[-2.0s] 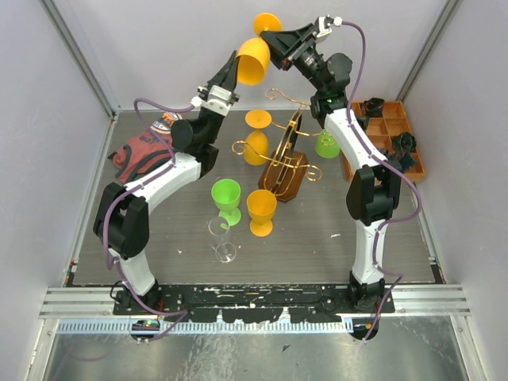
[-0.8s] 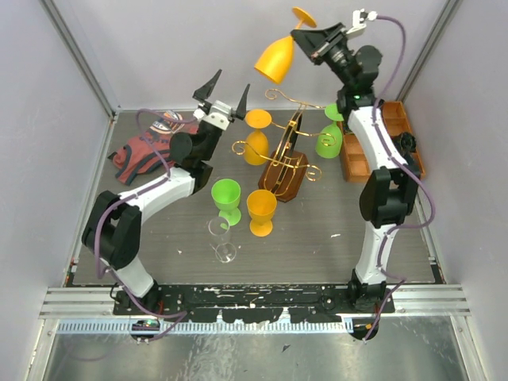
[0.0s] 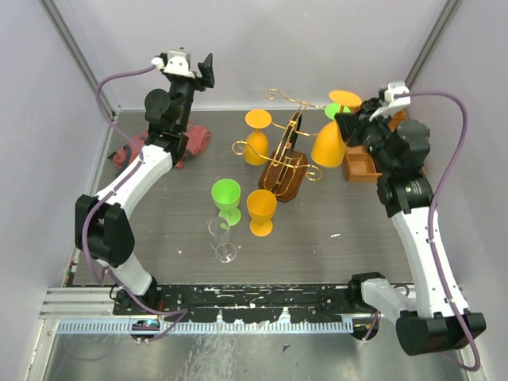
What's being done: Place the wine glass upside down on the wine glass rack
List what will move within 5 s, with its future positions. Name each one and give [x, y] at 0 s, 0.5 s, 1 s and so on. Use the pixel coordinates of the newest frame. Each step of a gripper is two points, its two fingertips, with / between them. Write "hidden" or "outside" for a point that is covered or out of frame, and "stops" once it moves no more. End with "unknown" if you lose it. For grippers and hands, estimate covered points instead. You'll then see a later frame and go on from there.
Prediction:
orange plastic wine glass: [333, 134] [340, 155] [346, 166] [338, 171] [328, 176] [323, 171] [318, 165] [317, 158] [324, 155] [326, 158] [325, 161]
robot's left gripper: [185, 49]/[211, 53] [191, 52]/[217, 56] [189, 51]/[215, 56] [191, 53]/[216, 58] [192, 54]/[217, 59] [192, 55]/[217, 60] [187, 55]/[212, 60] [184, 54]/[209, 59] [182, 54]/[208, 59] [183, 55]/[208, 59] [183, 61]/[208, 65]
robot's right gripper: [338, 115]/[341, 114] [347, 139]/[350, 139] [350, 151]/[353, 151] [335, 166]/[337, 165] [331, 163]/[333, 162] [327, 160]/[330, 159] [322, 154]/[324, 153] [318, 147]/[320, 146] [327, 143]/[330, 142] [328, 147]/[331, 146] [324, 151]/[326, 150]

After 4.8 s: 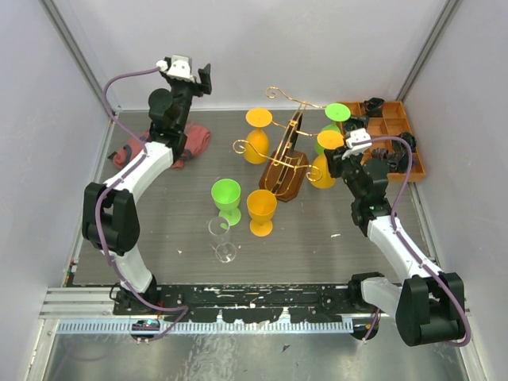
orange plastic wine glass: [261, 212] [261, 212] [261, 212] [261, 212] [261, 212] [261, 212] [261, 212] [261, 212] [261, 212] [260, 196] [254, 160]
robot's left gripper: [183, 59]/[208, 63] [181, 63]/[206, 67] [163, 79]/[191, 80] [164, 88]/[192, 89] [169, 94]/[197, 96] [171, 96]/[198, 97] [170, 97]/[197, 98] [167, 97]/[194, 97] [164, 103]/[191, 102] [165, 104]/[192, 103] [164, 90]/[192, 87]
robot's right gripper: [326, 150]/[328, 149] [324, 153]/[326, 152] [326, 164]/[338, 160] [334, 169]/[348, 166] [327, 184]/[342, 181] [285, 183]/[299, 175] [251, 199]/[264, 187] [246, 210]/[257, 198] [248, 214]/[252, 210] [261, 212]/[261, 212] [270, 173]/[270, 173]

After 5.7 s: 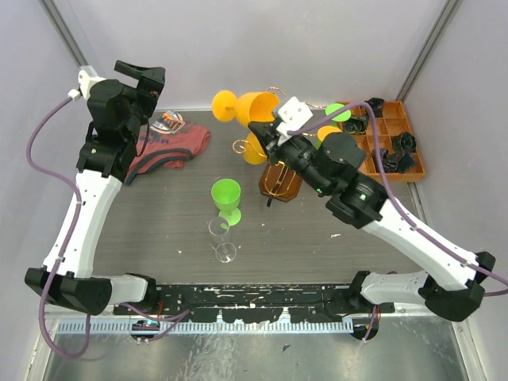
orange plastic wine glass: [247, 108] [226, 88] [214, 85] [210, 87] [210, 91] [211, 93] [212, 86] [209, 71] [188, 59] [208, 89] [239, 104]
robot's left gripper: [151, 95]/[162, 69] [164, 103]/[166, 74] [180, 100]/[179, 73] [195, 99]/[195, 77] [199, 91]/[199, 79] [202, 87]/[201, 74] [203, 75]/[203, 72] [203, 48]/[203, 46] [186, 34]/[187, 34] [213, 65]/[214, 66] [248, 86]/[249, 87]
robot's right gripper: [249, 122]/[249, 122] [228, 102]/[228, 102] [216, 107]/[216, 107] [212, 110]/[212, 110] [210, 112]/[210, 112] [210, 117]/[210, 116] [211, 116]/[211, 116] [210, 119]/[216, 112] [234, 107]/[244, 97] [279, 89]/[290, 82] [283, 91]/[293, 84]

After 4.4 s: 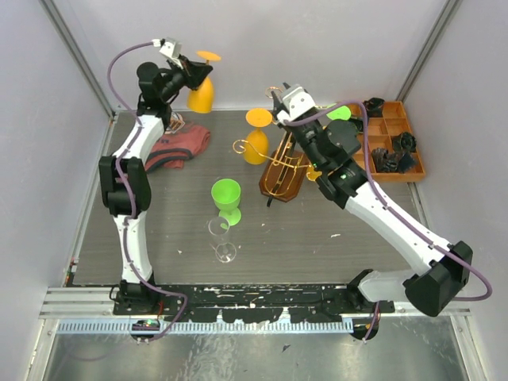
orange plastic wine glass: [202, 87] [233, 101] [246, 108] [254, 114] [262, 118] [266, 115] [268, 115] [269, 112] [266, 112] [261, 113] [272, 115]
robot's left gripper: [209, 65]/[210, 65] [240, 82]/[241, 83] [253, 88]/[254, 89] [265, 102]/[266, 104] [272, 105]/[273, 106] [274, 100]/[275, 101] [276, 100]/[277, 101] [278, 96]/[279, 98] [270, 96]/[271, 98] [264, 98]/[265, 99] [268, 101]/[273, 107]
robot's right gripper: [273, 91]/[283, 83] [284, 91]/[294, 84] [285, 90]/[295, 83] [284, 92]/[294, 85] [285, 96]/[295, 89] [286, 96]/[296, 90] [285, 97]/[295, 90] [286, 97]/[295, 90] [287, 97]/[296, 90] [286, 99]/[295, 92] [284, 101]/[297, 91]

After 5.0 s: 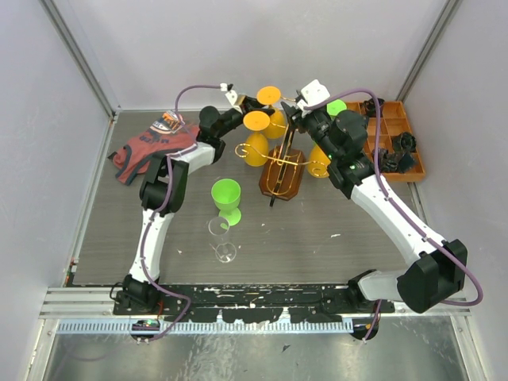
green plastic wine glass: [227, 201] [227, 201] [227, 201] [227, 201] [227, 201] [227, 201] [221, 193] [203, 140] [200, 101] [216, 102] [220, 105]
robot's left gripper: [268, 101]/[273, 108] [248, 103]/[257, 112] [214, 101]/[224, 105] [197, 116]/[212, 122] [201, 156]/[217, 165] [206, 174]/[222, 183] [216, 182]/[216, 182] [185, 127]/[185, 127] [195, 104]/[195, 104] [197, 103]/[197, 103] [201, 105]/[201, 105]
robot's right gripper: [283, 102]/[298, 91] [280, 102]/[298, 89] [272, 90]/[291, 76] [262, 117]/[279, 105] [265, 128]/[282, 117] [272, 133]/[290, 123] [274, 132]/[292, 123] [259, 109]/[276, 105] [233, 87]/[245, 92] [226, 89]/[235, 99] [223, 86]/[229, 96]

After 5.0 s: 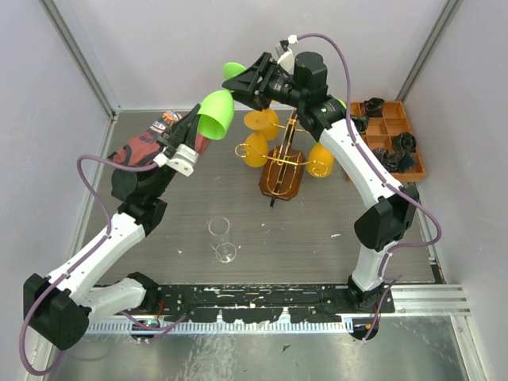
green plastic wine glass: [220, 105] [227, 104] [233, 103] [238, 105] [260, 118] [264, 158] [270, 172] [264, 174] [259, 175] [255, 174] [250, 172]
robot's left gripper: [201, 105]/[201, 105] [210, 105]/[210, 105] [219, 107]/[219, 107] [216, 105]/[238, 127] [180, 90]/[213, 108] [167, 81]/[201, 88] [171, 85]/[204, 91] [173, 81]/[206, 88] [169, 80]/[202, 87] [163, 78]/[197, 85] [159, 78]/[193, 84]
robot's right gripper: [222, 86]/[229, 96] [224, 85]/[229, 92] [230, 84]/[232, 87] [234, 82]/[235, 83] [255, 92]/[257, 91] [253, 138]/[255, 136] [263, 152]/[265, 151] [259, 155]/[261, 153] [254, 161]/[256, 159] [252, 158]/[254, 157] [243, 156]/[245, 155]

